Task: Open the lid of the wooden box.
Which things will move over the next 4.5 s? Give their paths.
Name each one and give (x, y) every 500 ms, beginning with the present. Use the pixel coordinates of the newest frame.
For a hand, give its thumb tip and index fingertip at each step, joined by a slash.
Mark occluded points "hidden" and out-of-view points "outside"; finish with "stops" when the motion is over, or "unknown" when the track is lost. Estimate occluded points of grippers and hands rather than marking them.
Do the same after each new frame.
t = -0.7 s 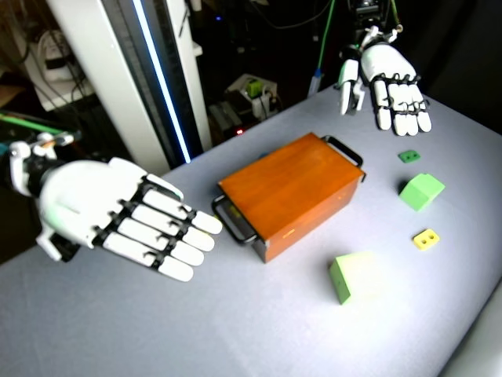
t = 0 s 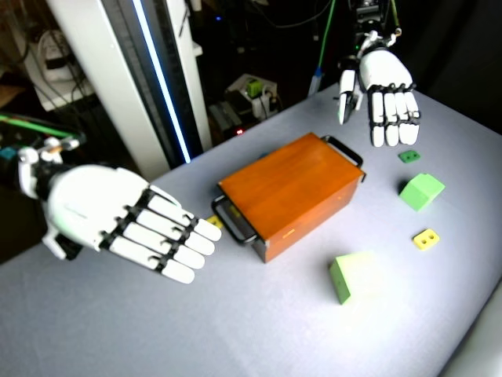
wooden box with hinged lid: (290, 195) (290, 195) (290, 195) (290, 195) (290, 195) (290, 194) (295, 188) (313, 215) (320, 228) (319, 228)
left white robot hand: (181, 209)/(220, 236) (184, 212)/(221, 239) (187, 214)/(223, 242) (199, 218)/(227, 243) (217, 224)/(233, 248) (233, 231)/(234, 247) (240, 226)/(234, 240) (221, 210)/(247, 234) (209, 205)/(251, 233) (202, 196)/(241, 216)
right white robot hand: (342, 123)/(378, 145) (337, 124)/(370, 149) (331, 125)/(361, 152) (322, 127)/(350, 154) (317, 130)/(344, 157) (314, 133)/(341, 158) (321, 125)/(354, 150) (334, 130)/(369, 151) (344, 132)/(385, 146) (348, 125)/(399, 129)

